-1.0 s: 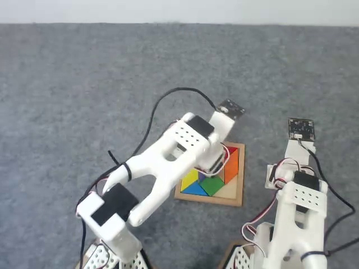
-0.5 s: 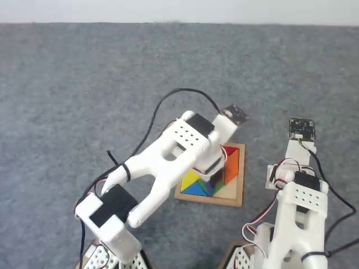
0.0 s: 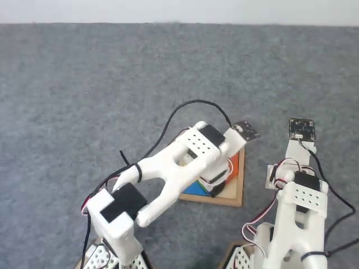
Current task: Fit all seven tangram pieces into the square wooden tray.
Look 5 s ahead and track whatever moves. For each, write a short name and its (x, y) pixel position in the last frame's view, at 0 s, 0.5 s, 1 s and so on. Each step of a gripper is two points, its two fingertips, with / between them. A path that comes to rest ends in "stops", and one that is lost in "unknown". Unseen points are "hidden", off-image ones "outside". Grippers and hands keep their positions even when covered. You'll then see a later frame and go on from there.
purple triangle tangram piece: (209, 177) (210, 175) (210, 173) (210, 174) (211, 178) (211, 180) (211, 180) (212, 179) (217, 184) (222, 189) (225, 191)
left gripper: (214, 196)/(210, 192) (201, 184)/(198, 181) (194, 172)/(191, 169) (200, 164)/(197, 161) (210, 162)/(207, 158) (203, 170)/(199, 166) (188, 184)/(185, 180) (196, 174)/(194, 170) (203, 182)/(200, 178) (211, 190)/(207, 187) (218, 186)/(215, 182)

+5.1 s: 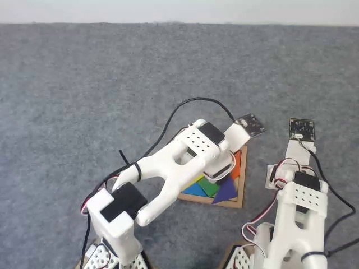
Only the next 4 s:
left gripper: (219, 184)/(216, 181) (223, 187)/(220, 183) (223, 184)/(220, 180) (228, 194)/(224, 191) (197, 161)/(194, 157) (170, 155)/(165, 154) (143, 150)/(137, 151) (134, 158)/(127, 160) (135, 173)/(128, 173)
right gripper: (288, 189)/(282, 188) (288, 189)/(282, 188) (288, 189)/(282, 188) (288, 189)/(282, 188) (288, 189)/(282, 188) (276, 183)/(271, 183) (265, 177)/(259, 178) (267, 176)/(261, 178) (276, 178)/(270, 179)

